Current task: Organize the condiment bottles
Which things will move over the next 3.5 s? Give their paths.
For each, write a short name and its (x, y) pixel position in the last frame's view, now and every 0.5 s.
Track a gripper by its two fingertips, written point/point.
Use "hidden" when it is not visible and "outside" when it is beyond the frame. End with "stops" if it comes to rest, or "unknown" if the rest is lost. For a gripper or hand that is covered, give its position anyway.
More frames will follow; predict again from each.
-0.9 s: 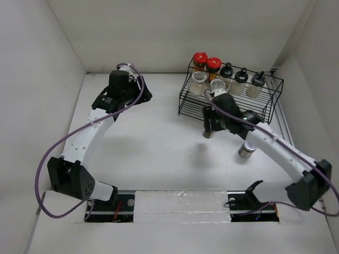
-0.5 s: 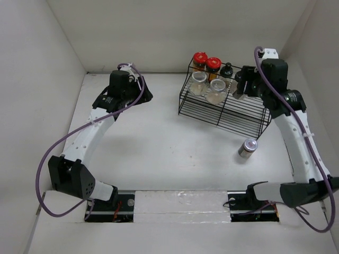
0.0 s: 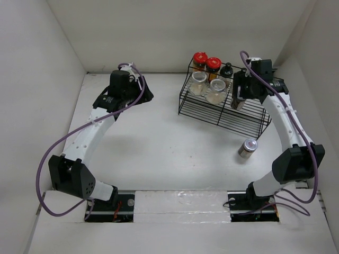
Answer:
silver-lidded light spice jar: (247, 148) (247, 148) (247, 148) (255, 120) (261, 98) (260, 103) stops
robot's left gripper: (142, 98)/(153, 95) (143, 99)/(153, 97) (145, 104)/(155, 102) (145, 104)/(156, 102) (149, 106)/(161, 103) (150, 104)/(163, 101) (149, 96)/(167, 92) (136, 66)/(155, 63)
robot's right gripper: (234, 94)/(250, 94) (252, 113)/(273, 118) (241, 142)/(258, 149) (243, 133)/(257, 137) (259, 93)/(274, 98) (254, 97)/(271, 102) (254, 81)/(275, 86) (215, 92)/(232, 83)

